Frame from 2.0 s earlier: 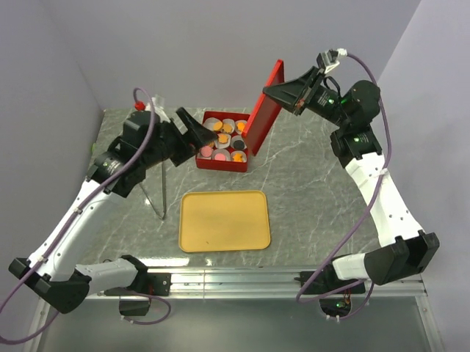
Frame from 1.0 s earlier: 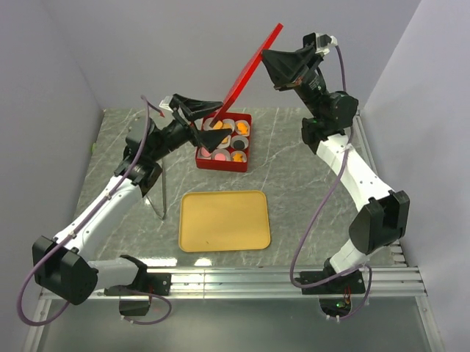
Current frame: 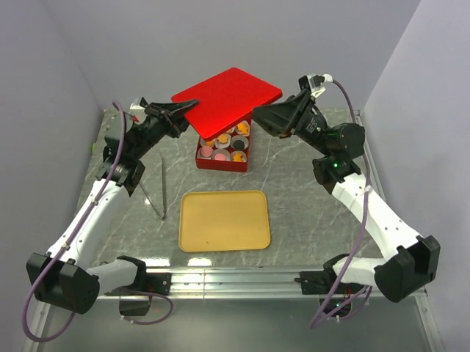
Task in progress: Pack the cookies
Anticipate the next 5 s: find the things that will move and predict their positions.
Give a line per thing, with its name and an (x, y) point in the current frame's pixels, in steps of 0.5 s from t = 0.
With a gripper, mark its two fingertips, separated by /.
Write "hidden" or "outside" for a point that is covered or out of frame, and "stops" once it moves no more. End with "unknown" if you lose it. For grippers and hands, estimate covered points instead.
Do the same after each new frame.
red square lid: (226, 103) (213, 103) (210, 114) (212, 114) (217, 116) (253, 112) (268, 117) (269, 117) (269, 119) (267, 123) (257, 137)
red box of cookies: (224, 142) (224, 142) (224, 142) (224, 142) (224, 142) (224, 142) (224, 142) (224, 142) (222, 144) (218, 153) (221, 166)
robot's left gripper: (199, 104)/(197, 100) (185, 99)/(184, 97) (184, 103)/(183, 100) (187, 107)/(187, 105) (192, 114)/(193, 104) (191, 132)/(196, 121) (194, 142)/(202, 137) (191, 148)/(198, 145) (197, 154)/(200, 153) (198, 174)/(200, 174) (196, 184)/(207, 180)
robot's right gripper: (253, 108)/(248, 111) (244, 129)/(244, 135) (252, 125)/(253, 131) (247, 126)/(248, 130) (248, 126)/(248, 127) (288, 104)/(288, 106) (298, 116)/(297, 118) (299, 115)/(298, 117) (298, 116)/(297, 118) (298, 119)/(297, 121) (289, 136)/(289, 138)

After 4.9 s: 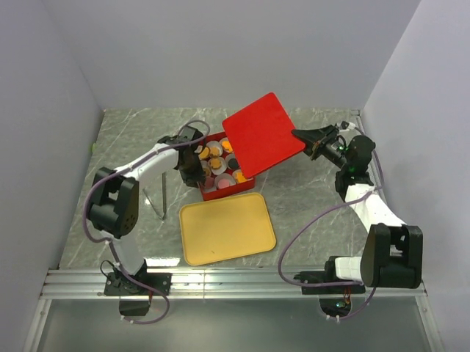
red square lid: (264, 135) (239, 142) (229, 149) (222, 153) (217, 156) (217, 158) (217, 161) (217, 161) (217, 161) (221, 160) (224, 159)
robot's left gripper: (198, 187)/(204, 184) (185, 169)/(199, 162) (161, 173)/(175, 163) (167, 182)/(181, 173) (165, 186)/(178, 178) (165, 188)/(178, 181) (167, 186)/(179, 180) (173, 190)/(184, 184) (177, 185)/(187, 180) (187, 179)/(197, 175) (190, 179)/(199, 175)
robot's right gripper: (292, 131)/(291, 133) (269, 138)/(268, 140) (256, 145)/(255, 147) (247, 139)/(246, 141) (240, 151)/(239, 153) (241, 153)/(240, 155) (240, 159)/(240, 164) (243, 159)/(244, 167) (247, 158)/(249, 166) (258, 165)/(261, 172) (259, 158)/(262, 165)

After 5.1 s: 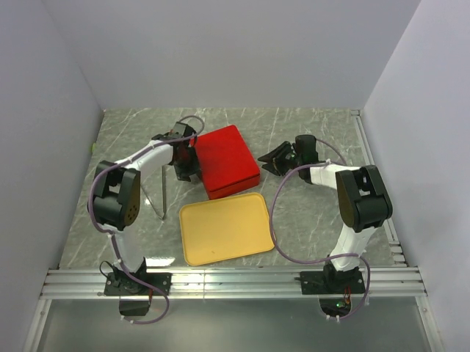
red square lid: (224, 158) (224, 158) (224, 158) (224, 159) (230, 167) (231, 169) (231, 171) stops
red box of cookies: (224, 164) (224, 164) (224, 164) (224, 165) (229, 170) (231, 172) (231, 175) stops
yellow tray: (227, 229) (227, 229) (227, 229) (227, 229) (231, 236) (232, 240) (234, 243) (234, 245) stops
robot's left gripper: (191, 180)/(200, 177) (181, 180)/(192, 176) (184, 137)/(194, 132) (191, 137)/(200, 131) (199, 149)/(206, 144) (200, 150)/(207, 146) (199, 153)/(206, 150) (197, 153)/(204, 149) (193, 153)/(202, 150) (171, 131)/(185, 124) (126, 131)/(144, 114)
robot's right gripper: (259, 159)/(263, 166) (268, 149)/(272, 156) (280, 169)/(287, 175) (284, 177)/(291, 181) (281, 178)/(288, 182) (271, 165)/(277, 169) (243, 161)/(243, 162) (242, 176)/(242, 177) (242, 176)/(243, 177) (238, 147)/(242, 152) (264, 146)/(280, 149)

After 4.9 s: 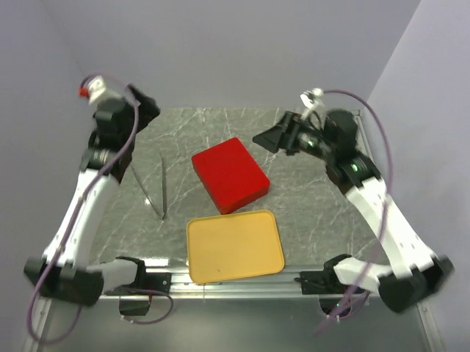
robot's left gripper: (133, 117)/(153, 101) (120, 156)/(144, 143) (124, 186)/(148, 175) (127, 179)/(150, 171) (128, 173)/(151, 166) stops
robot's right gripper: (253, 137)/(266, 139) (285, 165)/(307, 163) (288, 178)/(312, 177) (289, 179)/(313, 181) (300, 174)/(325, 179) (319, 165)/(342, 176) (314, 163)/(337, 173) (303, 163)/(326, 167) (327, 164)/(349, 173) (307, 165)/(330, 167) (307, 164)/(331, 166)

